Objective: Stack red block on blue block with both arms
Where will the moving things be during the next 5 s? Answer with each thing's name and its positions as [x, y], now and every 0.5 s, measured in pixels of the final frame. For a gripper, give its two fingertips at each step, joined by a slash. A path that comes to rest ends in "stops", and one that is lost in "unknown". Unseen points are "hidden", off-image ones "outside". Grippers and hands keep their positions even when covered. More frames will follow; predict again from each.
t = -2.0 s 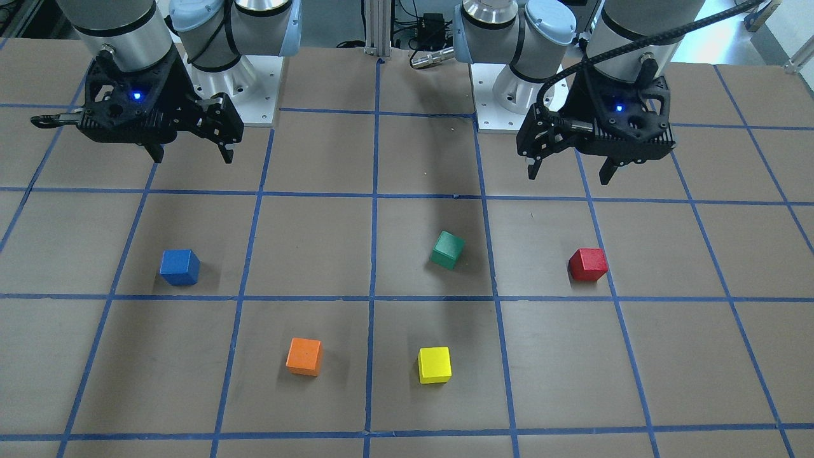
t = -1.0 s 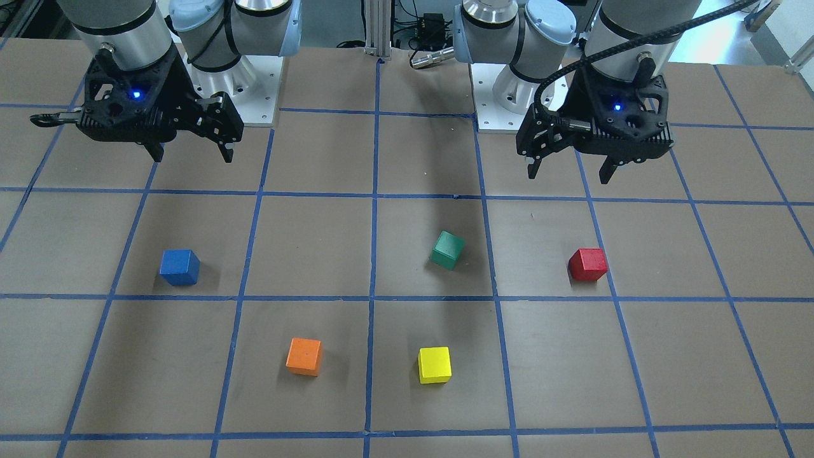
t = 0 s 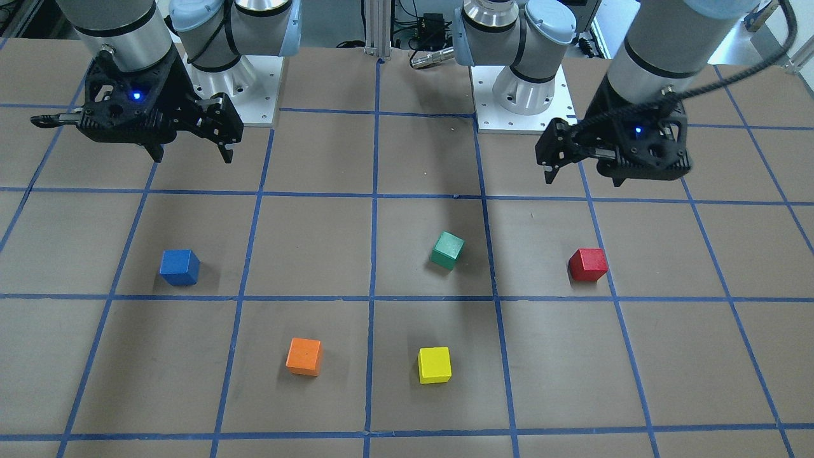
red block: [588, 265] [588, 265] [588, 265] [588, 265] [588, 265] [588, 265] [550, 265] [488, 267] [423, 276] [369, 287] [369, 289]
robot's left gripper: [612, 182]/[551, 180] [648, 219]/[596, 216] [623, 244]/[579, 237] [618, 264]/[575, 256] [611, 265]/[569, 259] [602, 264]/[566, 261] [598, 269]/[572, 267] [528, 269]/[499, 269] [422, 273]/[394, 272] [387, 286]/[360, 286] [391, 284]/[353, 285]

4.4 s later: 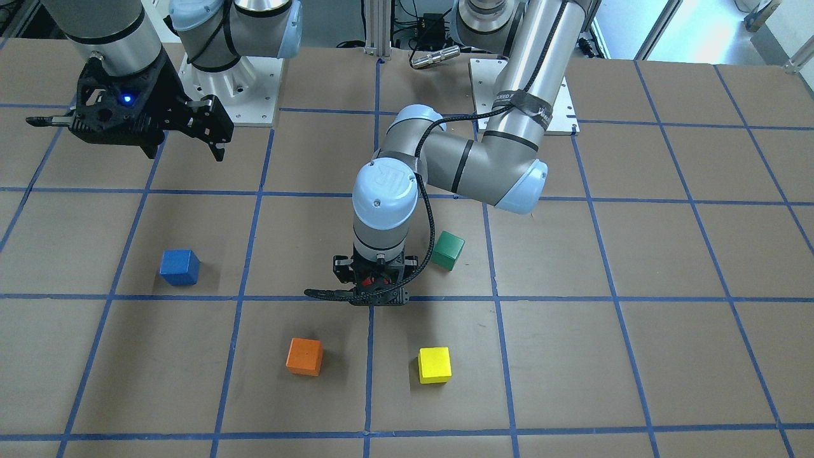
robot's left gripper: [390, 285]/[363, 286] [388, 285]/[354, 286] [427, 273]/[376, 274] [521, 225]/[462, 220] [579, 173]/[515, 163] [609, 175]/[545, 170] [612, 175]/[547, 172] [614, 174]/[549, 169] [615, 178]/[549, 173] [613, 179]/[548, 174] [607, 179]/[542, 174]
robot's right gripper: [220, 158]/[158, 155] [220, 158]/[159, 155] [223, 159]/[162, 156] [232, 163]/[173, 162] [288, 213]/[230, 219] [361, 251]/[311, 265] [382, 257]/[337, 273] [389, 266]/[346, 282] [392, 272]/[349, 289] [392, 280]/[353, 296] [384, 284]/[359, 294]

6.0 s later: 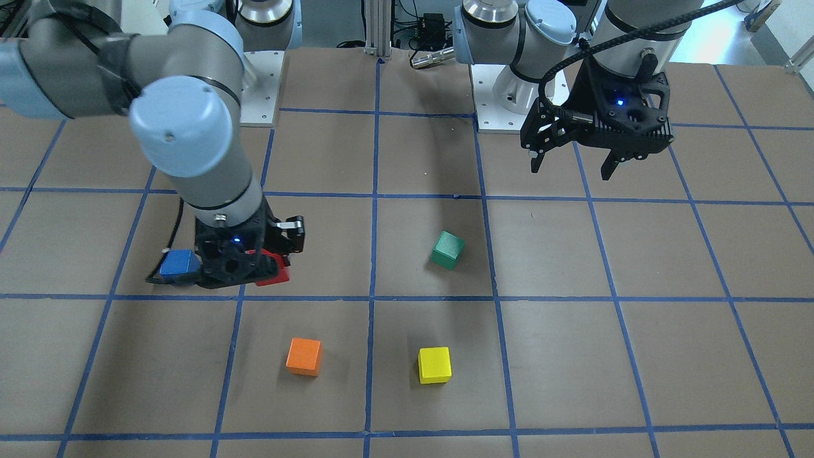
red block: [270, 267] [228, 265] [186, 263] [153, 260] [160, 259] [163, 258] stops
robot's right gripper: [255, 254]/[220, 258] [176, 246]/[142, 245] [164, 256]/[132, 257] [172, 258]/[141, 259] [179, 255]/[149, 256] [179, 257]/[149, 259] [181, 255]/[152, 257] [182, 255]/[152, 257] [186, 253]/[148, 256] [180, 245]/[127, 249] [167, 206]/[105, 211]

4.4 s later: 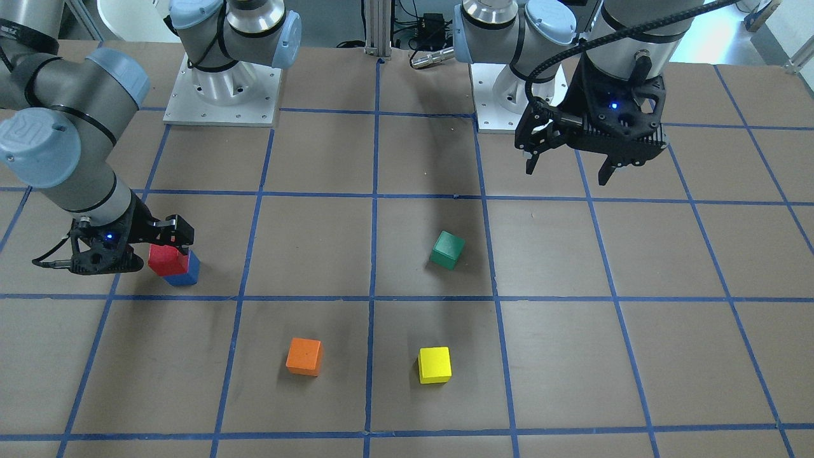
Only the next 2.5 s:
robot's right gripper: [184, 249]/[134, 253] [162, 213]/[102, 217] [193, 189]/[128, 194] [216, 176]/[151, 177] [211, 164]/[143, 165] [216, 163]/[149, 165]

